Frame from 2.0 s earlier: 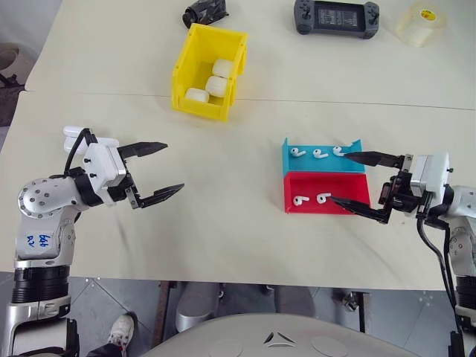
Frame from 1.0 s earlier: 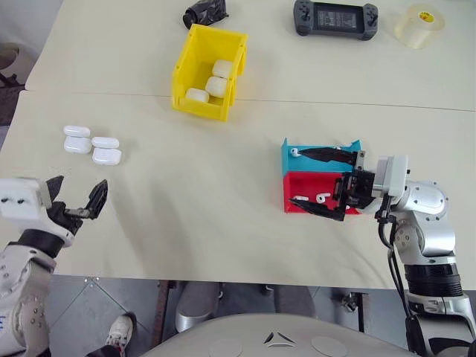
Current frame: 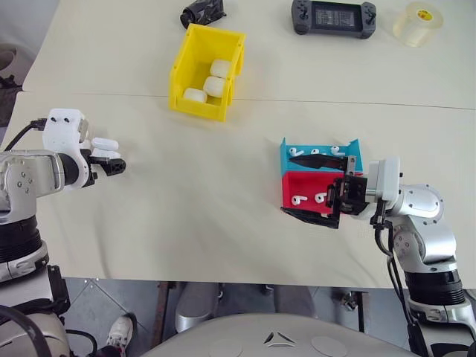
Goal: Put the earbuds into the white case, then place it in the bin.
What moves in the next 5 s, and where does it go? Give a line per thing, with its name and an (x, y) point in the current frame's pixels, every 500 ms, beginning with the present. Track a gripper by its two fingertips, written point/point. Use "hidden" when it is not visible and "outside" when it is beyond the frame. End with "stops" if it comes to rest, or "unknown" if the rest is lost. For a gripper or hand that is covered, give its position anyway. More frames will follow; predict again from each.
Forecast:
white earbud charging case: (106, 151) (108, 150) (109, 150) (109, 153) (129, 140) (175, 160) (238, 202) (250, 213) (254, 202) (265, 205) (270, 206)
left gripper: (91, 152)/(125, 164) (93, 149)/(127, 164) (94, 144)/(129, 161) (95, 150)/(123, 166) (120, 142)/(147, 153) (165, 151)/(192, 177) (244, 184)/(250, 224) (264, 192)/(260, 237) (267, 184)/(262, 227) (277, 186)/(271, 230) (281, 187)/(275, 232)
right gripper: (289, 159)/(280, 208) (285, 157)/(275, 205) (283, 155)/(274, 204) (284, 155)/(274, 202) (286, 157)/(276, 204) (313, 158)/(299, 204) (371, 178)/(349, 220) (390, 190)/(368, 231) (362, 188)/(352, 229) (352, 186)/(347, 227) (354, 193)/(351, 213)

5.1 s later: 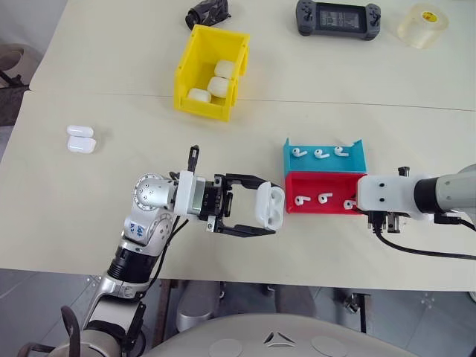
white earbud charging case: (270, 206) (271, 205) (271, 203) (271, 203) (266, 201) (261, 191) (261, 184) (261, 177) (263, 178) (261, 174) (255, 181)
white earbud: (350, 205) (350, 205) (350, 206) (348, 205) (332, 177) (304, 142) (287, 151) (271, 159) (269, 162) (268, 165) (261, 172)
left gripper: (281, 187)/(276, 232) (283, 186)/(277, 231) (282, 184)/(277, 229) (281, 185)/(277, 230) (276, 183)/(273, 227) (269, 174)/(269, 217) (268, 166)/(269, 211) (266, 158)/(270, 205) (267, 159)/(270, 206) (267, 156)/(268, 204) (261, 164)/(265, 207)
right gripper: (355, 195)/(353, 209) (350, 196)/(349, 210) (349, 199)/(348, 211) (345, 200)/(344, 210) (327, 171)/(324, 182) (302, 133)/(294, 146) (287, 141)/(279, 154) (272, 149)/(263, 161) (270, 150)/(259, 170) (287, 150)/(265, 194) (363, 147)/(334, 191)

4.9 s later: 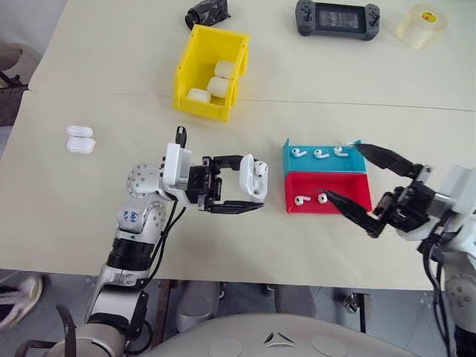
white earbud charging case: (254, 178) (258, 193) (261, 195) (262, 199) (267, 199) (267, 203) (265, 205) (269, 174) (274, 161) (279, 153) (277, 152)
white earbud: (260, 169) (265, 184) (267, 184) (268, 189) (273, 190) (272, 194) (271, 196) (275, 164) (280, 152) (285, 142) (283, 142)
white earbud: (341, 152) (338, 151) (341, 152) (341, 152) (341, 152) (339, 151) (338, 150) (324, 148) (298, 147) (288, 148) (286, 155)
left gripper: (260, 161)/(265, 205) (266, 176)/(267, 219) (269, 177)/(270, 219) (271, 181)/(271, 222) (277, 181)/(277, 222) (275, 187)/(275, 225) (273, 188)/(274, 226) (274, 156)/(278, 198) (278, 144)/(283, 188) (283, 136)/(289, 179) (281, 136)/(285, 178)
right gripper: (354, 144)/(324, 190) (396, 156)/(371, 194) (353, 122)/(337, 156) (347, 132)/(338, 164) (341, 135)/(337, 155) (335, 144)/(334, 155) (333, 144)/(332, 154) (322, 141)/(319, 153) (298, 139)/(292, 152) (288, 142)/(281, 153) (297, 147)/(287, 163)

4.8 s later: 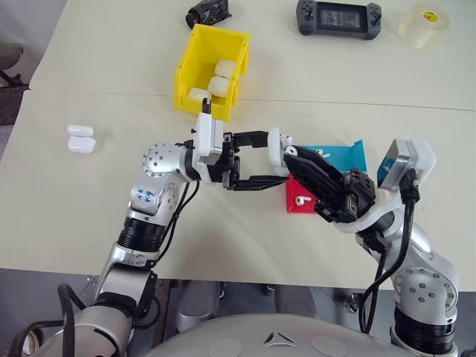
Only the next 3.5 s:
white earbud charging case: (280, 152) (273, 152) (274, 178) (247, 140) (219, 103) (202, 67) (212, 88) (217, 94)
white earbud: (290, 152) (279, 161) hidden hidden hidden hidden hidden hidden
left gripper: (283, 137)/(289, 178) (277, 135)/(278, 176) (277, 164)/(273, 197) (245, 130)/(251, 157) (212, 97)/(229, 117) (191, 65)/(217, 79) (205, 60)/(231, 85) (190, 133)/(203, 168)
right gripper: (291, 146)/(283, 155) (306, 150)/(292, 174) (274, 169)/(271, 174) (307, 162)/(294, 177) (341, 156)/(316, 181) (366, 148)/(332, 181) (360, 144)/(325, 178) (354, 152)/(329, 191)

